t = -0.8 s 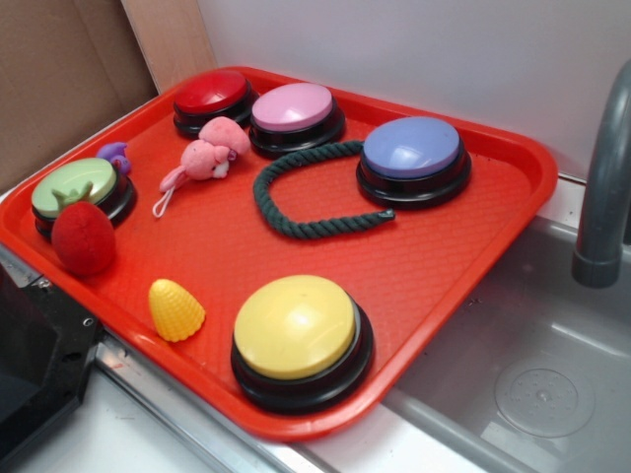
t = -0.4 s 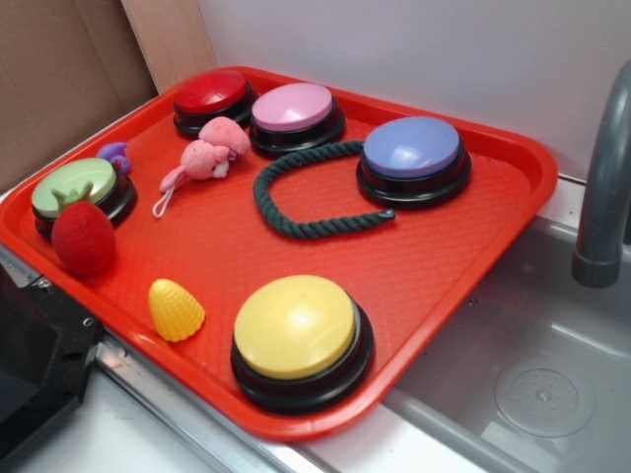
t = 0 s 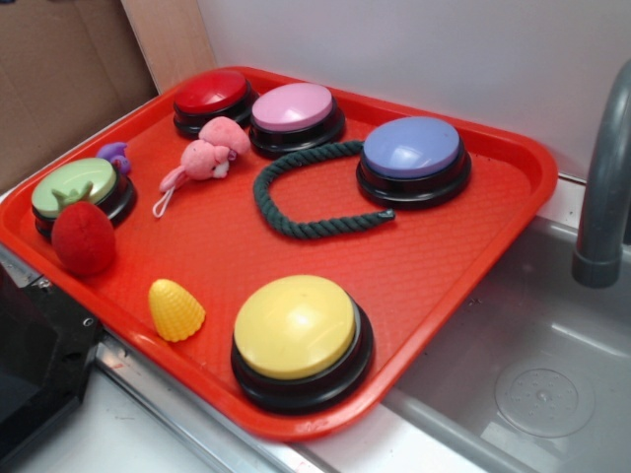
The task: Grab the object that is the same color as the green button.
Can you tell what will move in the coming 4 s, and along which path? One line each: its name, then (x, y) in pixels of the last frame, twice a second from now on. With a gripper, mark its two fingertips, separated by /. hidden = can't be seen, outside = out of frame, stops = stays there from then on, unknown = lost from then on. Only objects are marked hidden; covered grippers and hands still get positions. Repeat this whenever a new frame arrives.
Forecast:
dark green rope: (309, 191) (309, 191) (309, 191) (305, 192) (302, 193) (297, 194) (285, 184) (258, 118) (243, 79)
robot's right gripper: (16, 1)/outside (102, 80)/(190, 55) (191, 157)/(270, 130) (229, 208)/(302, 186) (240, 225)/(304, 203) (250, 219)/(282, 207) (241, 192)/(263, 186) (226, 106)/(248, 104) (187, 5)/(206, 1)

